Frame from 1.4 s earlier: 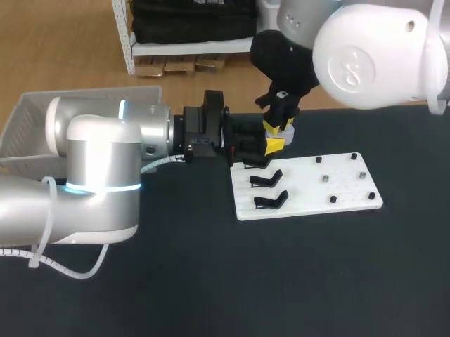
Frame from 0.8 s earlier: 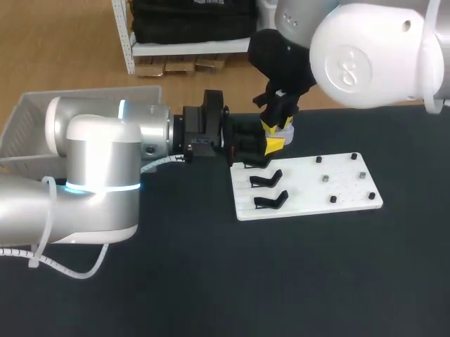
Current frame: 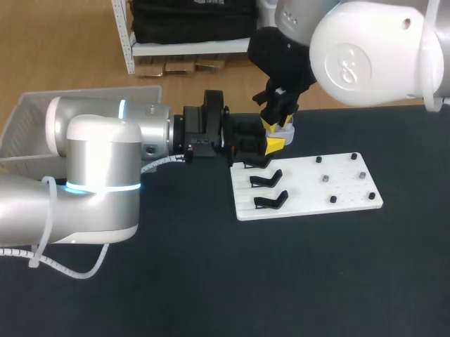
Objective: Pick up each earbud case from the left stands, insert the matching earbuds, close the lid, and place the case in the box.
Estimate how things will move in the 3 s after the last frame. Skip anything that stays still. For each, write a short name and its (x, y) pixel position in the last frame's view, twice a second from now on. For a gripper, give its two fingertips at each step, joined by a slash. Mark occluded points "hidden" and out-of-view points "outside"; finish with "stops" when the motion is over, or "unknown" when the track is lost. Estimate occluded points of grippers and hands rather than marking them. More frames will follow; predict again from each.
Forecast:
robot's left gripper: (281, 133)/(283, 142) (281, 133)/(283, 141) (281, 133)/(283, 141) (281, 133)/(283, 141) (281, 133)/(283, 141) (281, 133)/(283, 141) (254, 108)/(256, 117)
robot's right gripper: (272, 130)/(280, 126) (271, 130)/(282, 124) (271, 126)/(282, 119) (278, 95)/(293, 91) (280, 110)/(293, 106) (281, 119)/(295, 116) (292, 90)/(324, 91)

